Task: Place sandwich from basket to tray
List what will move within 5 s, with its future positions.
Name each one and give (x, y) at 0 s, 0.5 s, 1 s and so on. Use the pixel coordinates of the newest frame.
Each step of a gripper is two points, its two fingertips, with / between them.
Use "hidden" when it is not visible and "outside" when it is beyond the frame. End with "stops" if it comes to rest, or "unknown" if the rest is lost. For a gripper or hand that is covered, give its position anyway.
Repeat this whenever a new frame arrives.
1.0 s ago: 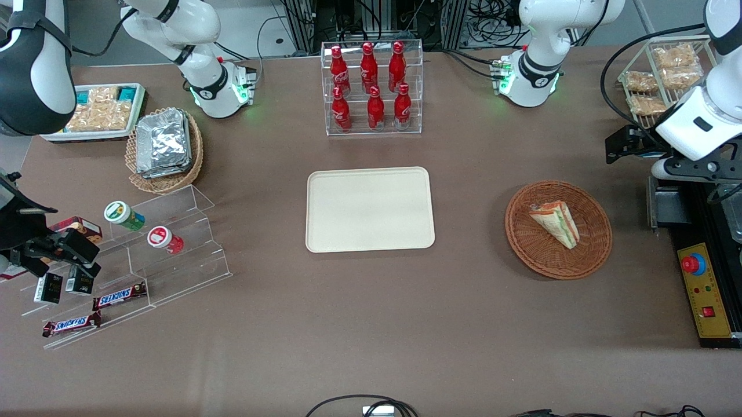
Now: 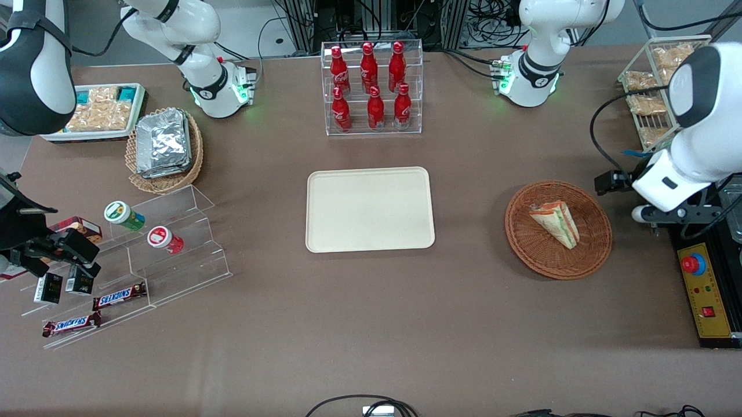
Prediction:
wrapped triangular sandwich: (558, 222) (558, 222) (558, 222) (558, 222) (558, 222) (558, 222) (564, 220) (562, 215) (528, 213) (494, 209) (461, 202)
gripper: (601, 191)/(644, 191) (584, 211)/(621, 206) (570, 213)/(604, 205) (564, 220)/(594, 207) (551, 226)/(576, 211) (543, 226)/(567, 212) (551, 220)/(561, 214) (568, 210)/(574, 207) (514, 202)/(522, 201) (490, 195)/(498, 194) (450, 182)/(457, 183)

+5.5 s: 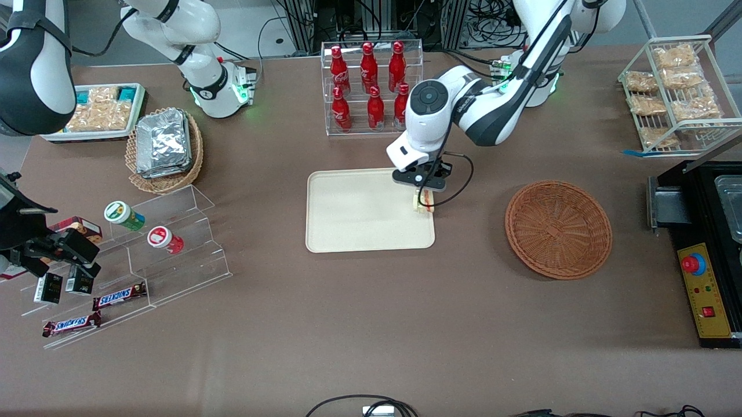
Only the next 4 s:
wrapped triangular sandwich: (425, 195) (413, 198) (408, 198) (406, 198) (405, 197) hidden (405, 197) stops
gripper: (421, 180)/(427, 181) (410, 186)/(415, 187) (405, 188)/(410, 189) (395, 192)/(411, 194) (393, 199)/(423, 200) (417, 217)/(451, 213) (497, 230)/(533, 215) (565, 217)/(607, 205) (628, 182)/(676, 178)

